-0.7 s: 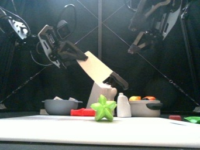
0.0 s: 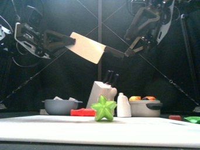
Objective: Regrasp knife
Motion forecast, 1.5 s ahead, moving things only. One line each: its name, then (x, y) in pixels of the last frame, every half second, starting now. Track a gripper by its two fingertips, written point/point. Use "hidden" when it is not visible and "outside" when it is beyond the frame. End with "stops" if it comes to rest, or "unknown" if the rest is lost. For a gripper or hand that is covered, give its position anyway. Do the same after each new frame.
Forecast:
toy cleaver with black handle: (91, 49) (95, 52) (97, 48) (98, 56)
left gripper: (75, 41)/(73, 43) (79, 44)/(77, 45) (81, 40)/(78, 42) (82, 51)/(79, 52)
right gripper: (125, 39)/(126, 55) (123, 48)/(124, 61) (118, 57)/(118, 67) (120, 62)/(119, 64)

